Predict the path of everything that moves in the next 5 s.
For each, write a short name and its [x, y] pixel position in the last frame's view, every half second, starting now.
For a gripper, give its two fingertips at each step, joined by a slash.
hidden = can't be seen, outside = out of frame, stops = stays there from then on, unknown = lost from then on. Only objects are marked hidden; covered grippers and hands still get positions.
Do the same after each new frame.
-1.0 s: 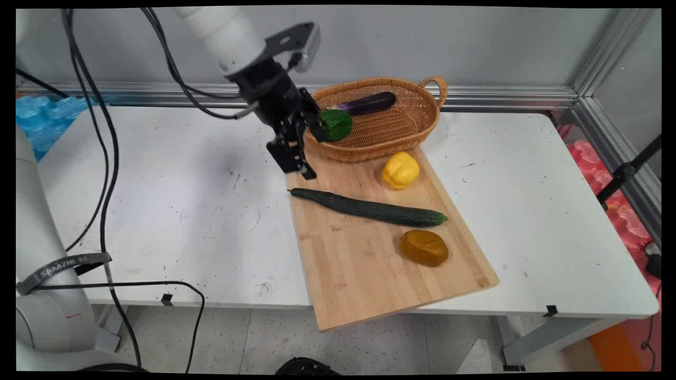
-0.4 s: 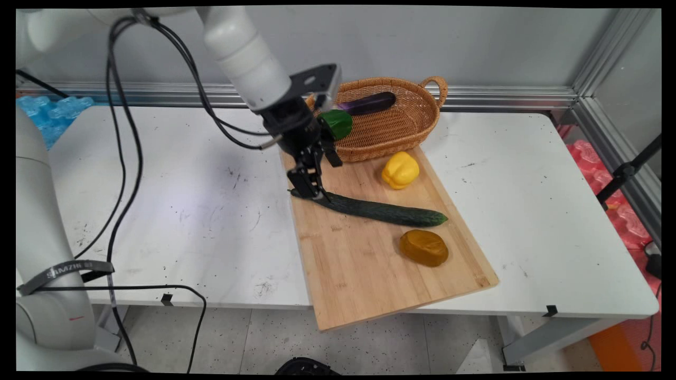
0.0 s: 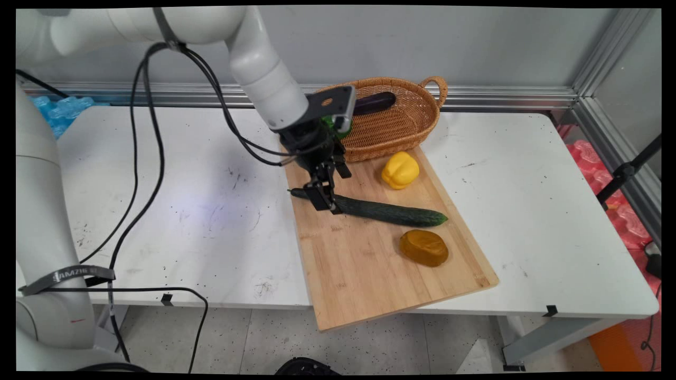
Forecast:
long green cucumber: [372, 210] [372, 210] [372, 210] [370, 200] [368, 187] [366, 174] [359, 135] [353, 97] [355, 91] [360, 101] [359, 114]
robot gripper: [335, 211]/[346, 176] [345, 220]/[354, 185] [352, 225]/[360, 192] [353, 214]/[359, 186] [352, 197]/[356, 176] [351, 181]/[353, 166] [350, 143]/[348, 130] [350, 106]/[344, 94] [358, 97]/[352, 87] [365, 105]/[358, 95] [367, 117]/[360, 107]

